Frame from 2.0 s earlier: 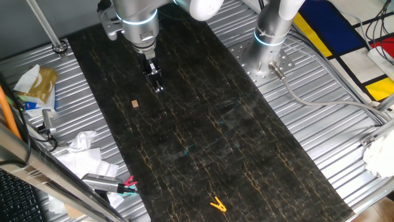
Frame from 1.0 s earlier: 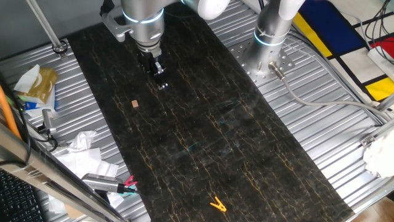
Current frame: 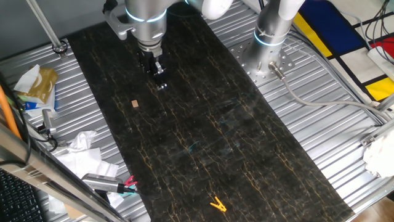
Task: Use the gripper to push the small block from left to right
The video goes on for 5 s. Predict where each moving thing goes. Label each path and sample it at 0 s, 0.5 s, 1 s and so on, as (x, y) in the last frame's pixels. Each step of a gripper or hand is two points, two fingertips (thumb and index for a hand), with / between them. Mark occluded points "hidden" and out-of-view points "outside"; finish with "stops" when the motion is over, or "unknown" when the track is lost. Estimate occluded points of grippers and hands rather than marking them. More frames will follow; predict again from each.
gripper: (158, 88)/(146, 73) (154, 88)/(142, 73) (148, 88)/(136, 74) (142, 89)/(130, 75) (137, 91)/(125, 77) (135, 92)/(124, 78) (135, 94)/(123, 80) (133, 95)/(123, 82) (133, 95)/(125, 85) (133, 97)/(125, 87) (133, 99)/(125, 88)

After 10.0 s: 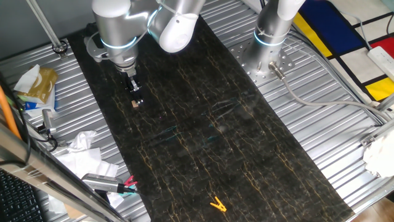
gripper: (138, 103)/(128, 89) (136, 106)/(127, 92) (136, 108)/(128, 94) (137, 110)/(129, 96) (138, 111)/(129, 96) (138, 113)/(129, 95) (139, 114)/(130, 96) (140, 115)/(131, 98) (140, 117)/(132, 99) stops

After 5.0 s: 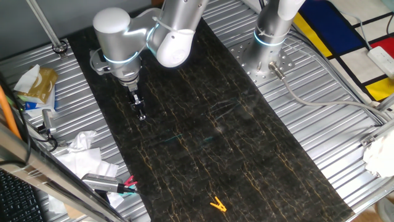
white power strip: (384, 62) (384, 62) (384, 62) (384, 62) (384, 62) (384, 62) (383, 62) (383, 68) (382, 76) (382, 84) (378, 85)
hand: outside (392, 88)/(388, 85) (391, 89)/(387, 86) (389, 90)/(385, 87) (388, 86)/(381, 82) (384, 83)/(379, 77) (381, 78)/(377, 71) (380, 83)/(376, 75) (379, 90)/(374, 82) (378, 97)/(373, 89) (377, 100)/(370, 93)
gripper: (142, 119)/(134, 101) (142, 119)/(134, 101) (142, 119)/(134, 101) (142, 119)/(134, 101) (142, 120)/(134, 101) (141, 121)/(134, 103) (142, 123)/(134, 105) (142, 126)/(135, 107) (143, 128)/(136, 109) (145, 132)/(139, 113) (145, 136)/(139, 116)

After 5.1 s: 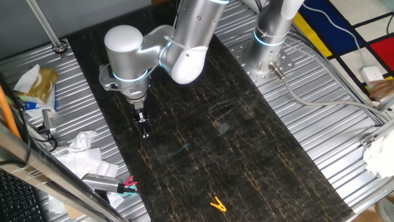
white power strip: (377, 84) (377, 82) (365, 73) stops
hand: (377, 100)/(369, 94) (374, 97)/(368, 88) (375, 93)/(360, 86) (372, 95)/(356, 84) (368, 95)/(352, 82) outside outside outside outside outside outside
gripper: (145, 136)/(139, 116) (145, 140)/(140, 119) (145, 142)/(141, 121) (146, 144)/(141, 124) (146, 145)/(142, 125) (146, 145)/(142, 125) (147, 146)/(143, 126) (148, 146)/(143, 126) (147, 146)/(144, 129) (148, 147)/(145, 129) (149, 149)/(145, 128)

